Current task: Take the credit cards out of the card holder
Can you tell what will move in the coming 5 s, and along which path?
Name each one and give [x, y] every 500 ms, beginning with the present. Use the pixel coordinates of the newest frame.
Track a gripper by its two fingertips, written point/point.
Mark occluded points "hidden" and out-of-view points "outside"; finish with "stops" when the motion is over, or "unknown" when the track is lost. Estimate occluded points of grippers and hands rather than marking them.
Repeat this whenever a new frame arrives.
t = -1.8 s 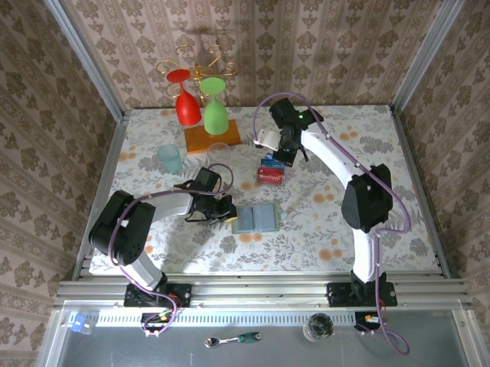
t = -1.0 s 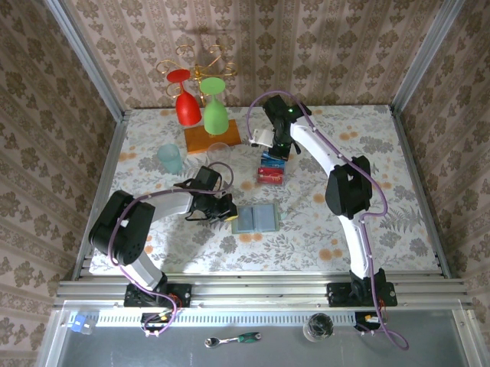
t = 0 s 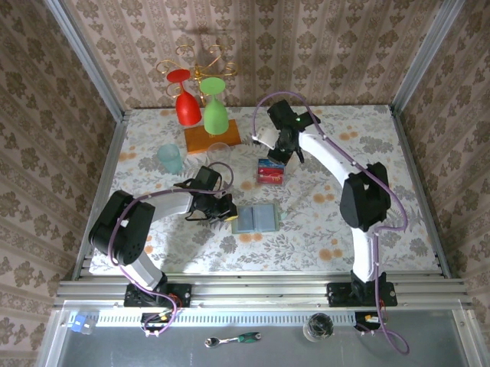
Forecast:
robot's right gripper: [274, 159]/[276, 156] [258, 180]/[259, 179] [250, 201]/[251, 201] [246, 209]/[249, 209] [243, 214]/[248, 215] [242, 216]/[247, 217] [244, 218]/[250, 219] [247, 217]/[253, 219] stops

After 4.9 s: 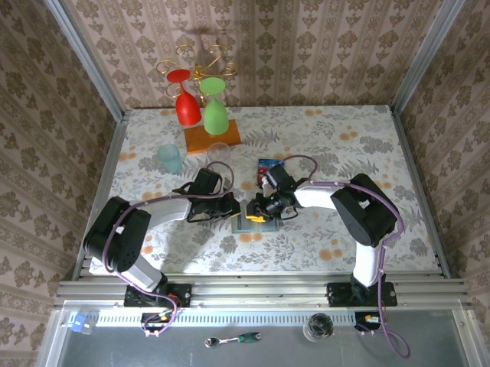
robot's left gripper: [240, 211]/[240, 211] [240, 215]/[242, 214] [239, 216]/[243, 214] [243, 215]/[246, 214] [245, 211]/[247, 210] [255, 208]/[258, 206] [266, 210]/[273, 207] [263, 213]/[270, 210] [249, 205]/[255, 202] [238, 212]/[243, 209] [238, 215]/[238, 215]
robot's right gripper: [247, 216]/[252, 218] [248, 215]/[252, 218] [248, 215]/[252, 217] [248, 214]/[251, 217] [250, 207]/[254, 210] [267, 193]/[271, 196] [271, 193]/[276, 196] [272, 195]/[277, 198] [262, 204]/[267, 207] [252, 207]/[256, 209] [248, 212]/[252, 214]

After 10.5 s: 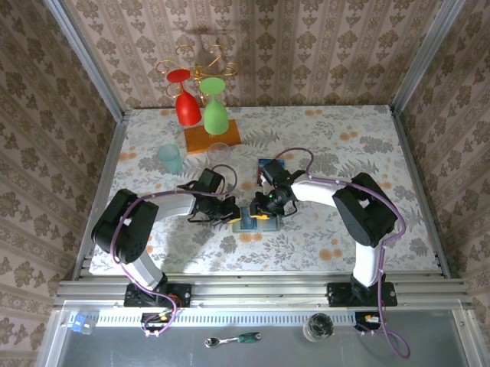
blue credit card: [249, 218] [249, 218] [249, 218] [249, 217] [249, 217] [250, 216] [259, 216] [260, 217] [259, 216] [259, 216] [263, 201]
robot's right gripper: [252, 215]/[257, 216] [253, 215]/[258, 216] [253, 215]/[258, 216] [252, 215]/[257, 217] [253, 215]/[255, 216] [256, 213]/[257, 214] [265, 212]/[266, 212] [264, 212]/[265, 212] [262, 213]/[262, 213] [262, 210]/[262, 210] [267, 197]/[267, 197]

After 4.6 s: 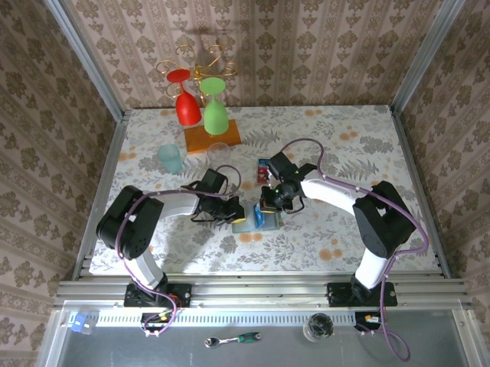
blue credit card: [259, 216] [264, 198] [268, 180] [273, 162] [273, 155] [273, 159] stops
robot's left gripper: [244, 218]/[244, 218] [240, 216]/[240, 216] [234, 210]/[234, 209] [227, 203]/[228, 203] [225, 196]/[225, 196] [223, 196]/[223, 196] [218, 194]/[219, 194] [192, 198]/[199, 193] [156, 202]/[178, 189] [131, 195]/[157, 186] [132, 183]/[158, 177]
robot's right gripper: [262, 210]/[263, 210] [267, 196]/[267, 196] [279, 188]/[279, 188] [276, 162]/[276, 162] [273, 151]/[273, 151] [274, 156]/[274, 155] [273, 156]/[275, 152] [280, 160]/[288, 148] [294, 168]/[316, 152] [321, 169]/[348, 165] [325, 172]/[352, 171]

